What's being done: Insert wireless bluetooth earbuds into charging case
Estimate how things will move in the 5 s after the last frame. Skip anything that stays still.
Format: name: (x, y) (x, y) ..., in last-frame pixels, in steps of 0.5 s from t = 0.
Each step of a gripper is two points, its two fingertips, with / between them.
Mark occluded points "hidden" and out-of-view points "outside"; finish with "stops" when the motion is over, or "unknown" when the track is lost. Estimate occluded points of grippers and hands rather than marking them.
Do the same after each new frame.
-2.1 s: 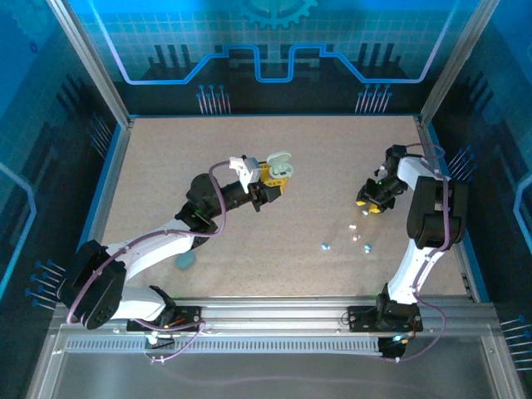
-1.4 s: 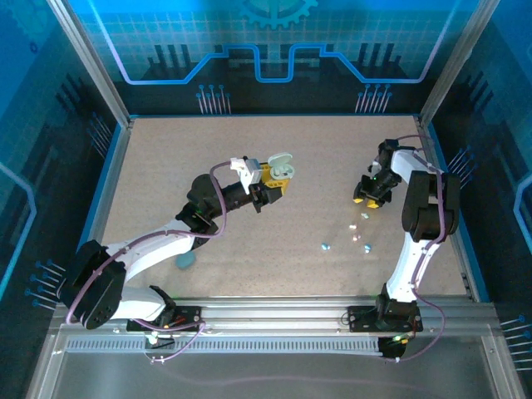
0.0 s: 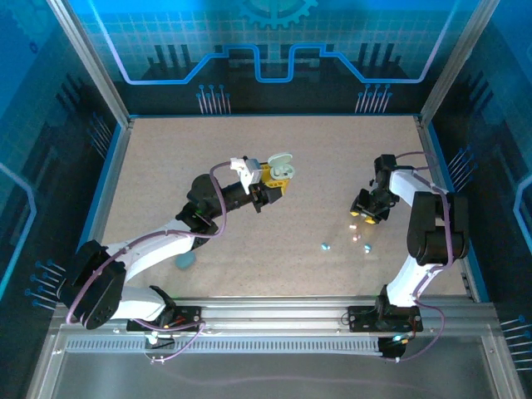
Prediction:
pale mint earbud: (365, 215) (365, 215) (366, 215) (366, 215) (366, 215) (362, 206) (349, 187) (319, 168) (307, 171) (299, 171) (296, 172)
robot's right gripper: (355, 213)/(365, 219) (358, 208)/(368, 214) (360, 207)/(370, 211) (362, 209)/(369, 212) (362, 210)/(369, 213) (364, 211)/(368, 212) (345, 173)/(349, 174) (313, 162)/(315, 162) (303, 163)/(305, 164) (294, 164)/(296, 164) (292, 163)/(294, 164)

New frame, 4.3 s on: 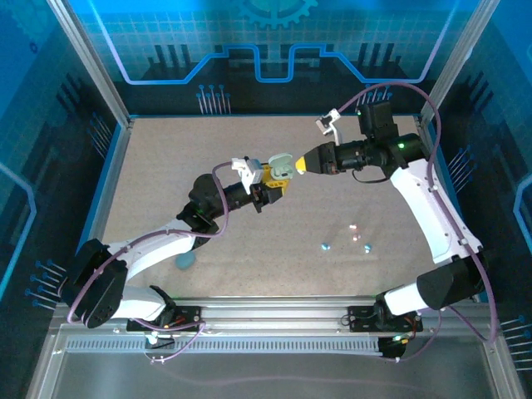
robot's right gripper: (297, 163)/(299, 164) (293, 164)/(295, 165) (290, 163)/(292, 163) (288, 165)/(290, 166) (288, 166)/(292, 167) (288, 164)/(294, 166) (300, 152)/(308, 153) (292, 139)/(301, 144) (287, 158)/(296, 163) (289, 168)/(295, 174) (285, 172)/(288, 177)

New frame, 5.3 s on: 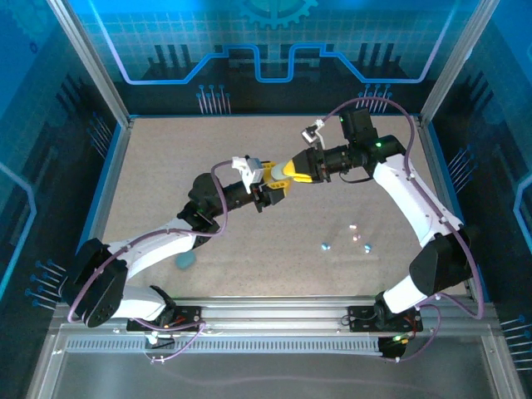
mint green charging case: (281, 172) (288, 176) (294, 180) (301, 185) (298, 184) stops
robot's left gripper: (283, 167)/(290, 179) (275, 163)/(290, 182) (249, 157)/(273, 169) (222, 160)/(250, 160) (217, 160)/(244, 160) (213, 162)/(241, 160) (190, 183)/(217, 172) (162, 219)/(184, 206) (169, 226)/(187, 215) (171, 228)/(188, 217) (176, 229)/(190, 220)
robot's right gripper: (285, 170)/(287, 174) (303, 162)/(306, 167) (312, 181)/(315, 186) (302, 182)/(305, 186) (292, 179)/(296, 185) (294, 177)/(302, 183) (299, 170)/(308, 176) stops

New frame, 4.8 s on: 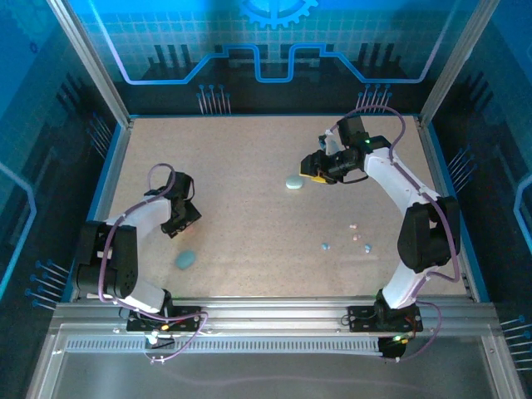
pink charging case: (183, 227) (191, 226) hidden hidden hidden (283, 213) (283, 203) (282, 201) (282, 200) (281, 200) (282, 186)
robot's left gripper: (173, 228)/(189, 218) (184, 226)/(195, 220) (240, 209)/(252, 210) (274, 224)/(282, 233) (273, 226)/(281, 235) (275, 212)/(281, 221) (276, 202)/(281, 212) (275, 197)/(281, 208) (276, 198)/(282, 208) (275, 197)/(282, 208) (264, 181)/(279, 202)
robot's right gripper: (300, 171)/(310, 177) (301, 175)/(311, 180) (320, 175)/(329, 183) (347, 176)/(354, 186) (348, 175)/(355, 185) (334, 177)/(340, 186) (295, 176)/(302, 181) (288, 190)/(295, 195) (283, 193)/(289, 197) (282, 194)/(285, 197) (283, 184)/(285, 187)

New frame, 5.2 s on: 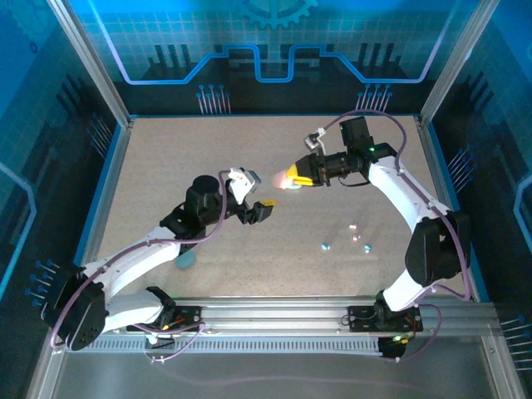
pink charging case: (283, 180) (281, 170) (280, 171) (280, 173) (282, 178) (284, 178) (288, 171) stops
robot's left gripper: (258, 180)/(274, 199) (268, 167)/(282, 187) (272, 165)/(282, 179) (276, 168)/(283, 178) (279, 174)/(284, 184) (279, 173)/(285, 187) (275, 169)/(286, 189) (281, 163)/(290, 180) (285, 163)/(292, 176) stops

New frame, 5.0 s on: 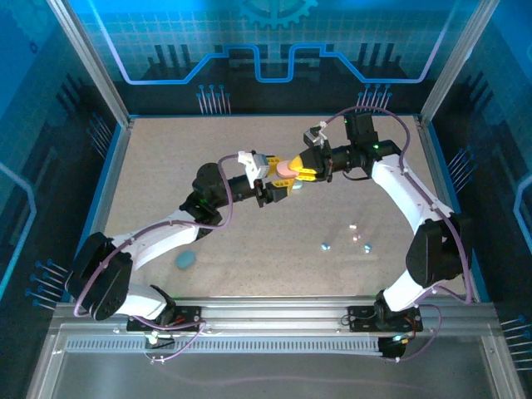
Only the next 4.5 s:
pink charging case: (288, 170) (288, 169) (289, 171) (289, 173) (289, 174) (289, 175) (291, 175) (293, 178) (294, 181) (297, 182)
robot's left gripper: (287, 163)/(294, 178) (288, 165)/(293, 176) (288, 169)/(293, 179) (289, 171)/(294, 181) (290, 173)/(295, 183) (289, 174)/(294, 183) (291, 177)/(295, 187) (295, 180)/(298, 190) (297, 184)/(299, 194) (298, 179)/(301, 195)
robot's right gripper: (291, 168)/(291, 172) (291, 168)/(291, 172) (294, 164)/(296, 173) (304, 171)/(312, 168) (297, 178)/(306, 170) (294, 179)/(304, 170) (296, 169)/(306, 157) (292, 174)/(297, 163) (295, 172)/(296, 170) (296, 171)/(297, 169)

